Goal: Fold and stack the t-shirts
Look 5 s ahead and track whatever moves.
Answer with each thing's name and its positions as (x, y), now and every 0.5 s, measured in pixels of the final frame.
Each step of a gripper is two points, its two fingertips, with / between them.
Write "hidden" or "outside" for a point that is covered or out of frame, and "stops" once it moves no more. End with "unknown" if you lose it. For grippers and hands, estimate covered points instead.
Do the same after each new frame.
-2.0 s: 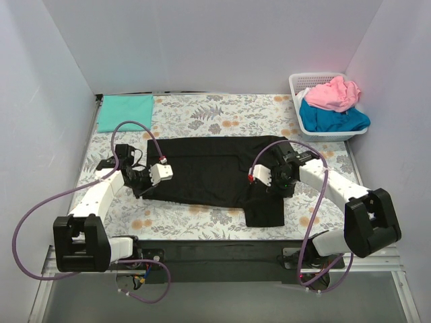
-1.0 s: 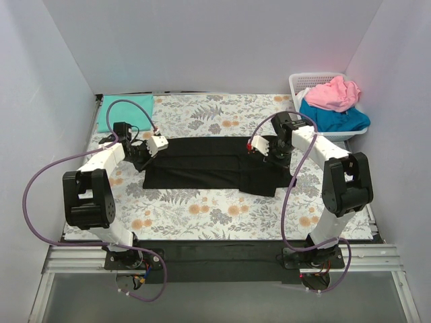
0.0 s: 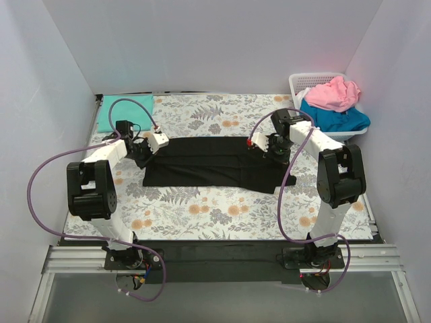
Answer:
robot's left gripper: (154, 163)/(154, 164) (153, 159)/(157, 164) (202, 159)/(205, 168) (253, 182)/(252, 192) (271, 189)/(270, 198) (271, 191)/(271, 192) (268, 161)/(268, 162) (263, 151)/(263, 152) (261, 140)/(261, 142) (247, 126)/(251, 135) (223, 141)/(228, 145)
robot's right gripper: (278, 166)/(278, 166) (279, 166)/(283, 157) (284, 175)/(289, 172) (287, 180)/(289, 180) (286, 180)/(287, 180) (286, 182)/(287, 182) (286, 182)/(287, 182) (286, 184)/(287, 183) (286, 184)/(287, 184) (286, 184)/(287, 184) (287, 180)/(289, 179)

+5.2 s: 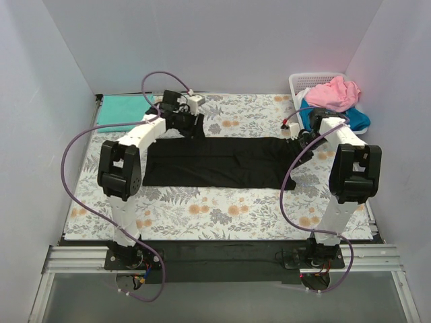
black t-shirt: (220, 162) (216, 163) (211, 163) (213, 157) (214, 157) (222, 166) (232, 180) (231, 180) (230, 175) (231, 166) (231, 165)
robot's left gripper: (200, 135)/(206, 138) (172, 148)/(178, 151) (164, 160)/(169, 162) (174, 160)/(180, 165) (192, 179)/(195, 186) (213, 203)/(214, 209) (239, 187)/(241, 193) (217, 138)/(221, 139) (211, 142)/(213, 141) (202, 136)/(205, 135) (189, 134)/(199, 142)
robot's right gripper: (287, 170)/(290, 169) (274, 172)/(276, 171) (273, 156)/(275, 155) (259, 122)/(266, 114) (268, 90)/(281, 79) (270, 121)/(282, 111) (268, 131)/(279, 123) (258, 153)/(261, 150) (251, 142)/(254, 139) (239, 131)/(246, 124) (249, 125)/(258, 108)

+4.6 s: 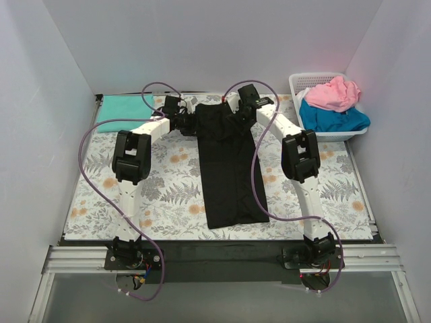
black t-shirt: (231, 166) (230, 165) (230, 165) (229, 165) (228, 167) (226, 170) (226, 170) (226, 170) (226, 170) (226, 164) (226, 155)
robot's left gripper: (201, 135)/(205, 135) (195, 149)/(202, 163) (212, 199)/(214, 210) (209, 203)/(211, 210) (199, 205)/(200, 217) (203, 216)/(200, 230) (204, 224)/(201, 237) (203, 229)/(201, 238) (203, 231)/(203, 232) (207, 215)/(207, 217) (205, 178)/(205, 179)
robot's right gripper: (239, 132)/(248, 123) (256, 150)/(261, 132) (255, 196)/(254, 192) (250, 206)/(250, 202) (247, 218)/(247, 208) (257, 237)/(252, 225) (257, 233)/(252, 222) (257, 233)/(253, 222) (249, 226)/(249, 225) (250, 213)/(250, 213) (247, 174)/(247, 174)

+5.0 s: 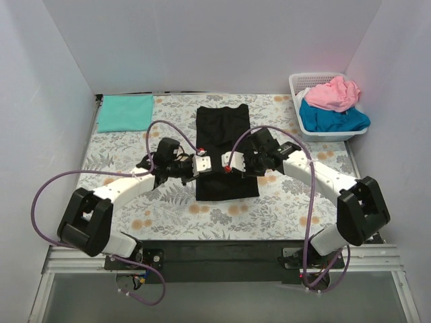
black t-shirt: (226, 154) (226, 147) (226, 146) (226, 145) (226, 145) (226, 145) (225, 144) (224, 139) (223, 148) (224, 170) (224, 167)
robot's left gripper: (205, 175)/(205, 176) (204, 147)/(204, 148) (203, 146)/(204, 147) (201, 144)/(202, 148) (193, 142)/(197, 152) (203, 178)/(205, 187) (203, 181)/(204, 183) (202, 166)/(203, 167) (200, 170)/(201, 171) (197, 196)/(197, 197) (199, 163)/(199, 164)
robot's right gripper: (247, 171)/(247, 171) (244, 148)/(244, 148) (245, 147)/(245, 147) (244, 146)/(244, 140) (254, 147)/(255, 139) (253, 184)/(253, 178) (253, 181)/(253, 181) (252, 167)/(252, 167) (256, 167)/(256, 167) (258, 188)/(258, 188) (256, 163)/(256, 163)

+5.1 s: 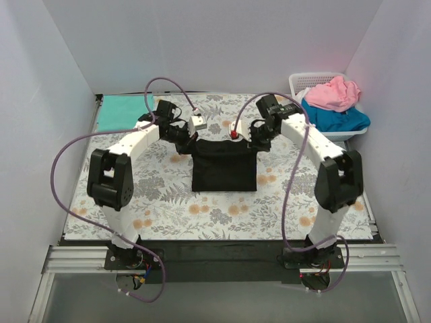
black t-shirt: (224, 166) (223, 159) (220, 199) (220, 208) (220, 208) (220, 208) (220, 208) (220, 204) (221, 201) stops
robot's left gripper: (198, 153)/(198, 154) (199, 152)/(199, 152) (193, 193)/(194, 193) (208, 180)/(208, 189) (220, 189)/(219, 197) (220, 193)/(219, 197) (220, 197)/(219, 198) (223, 188)/(222, 189) (226, 176)/(226, 177) (225, 174)/(225, 175) (223, 173)/(223, 175)
robot's right gripper: (253, 153)/(253, 153) (249, 152)/(249, 152) (250, 196)/(250, 195) (238, 172)/(240, 169) (224, 173)/(225, 173) (218, 184)/(218, 184) (219, 188)/(219, 188) (219, 189)/(219, 188) (219, 189)/(219, 189) (221, 182)/(221, 181) (223, 179)/(224, 179)

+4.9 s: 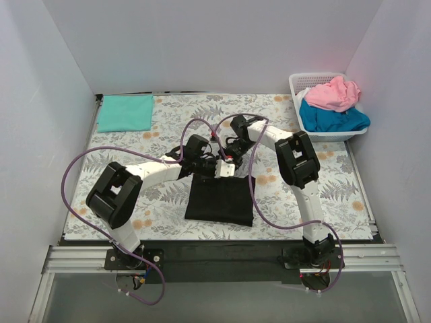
black t-shirt: (221, 199) (221, 197) (221, 196) (222, 195) (222, 195) (222, 195) (222, 195) (223, 189) (223, 188) (223, 187) (226, 180)
robot's left gripper: (223, 174)/(223, 175) (223, 168)/(223, 169) (216, 159)/(216, 168) (199, 151)/(202, 158) (198, 164)/(202, 168) (197, 167)/(201, 170) (199, 167)/(199, 167) (195, 161)/(196, 162) (196, 161)/(196, 161) (196, 159)/(197, 159) (197, 154)/(197, 155)
robot's right gripper: (224, 178)/(224, 178) (223, 182)/(223, 182) (226, 172)/(228, 169) (247, 165)/(250, 160) (250, 177)/(252, 172) (250, 180)/(252, 176) (252, 177)/(252, 177) (256, 172)/(256, 171) (252, 169)/(255, 165) (257, 168)/(257, 168) (262, 163)/(262, 163)

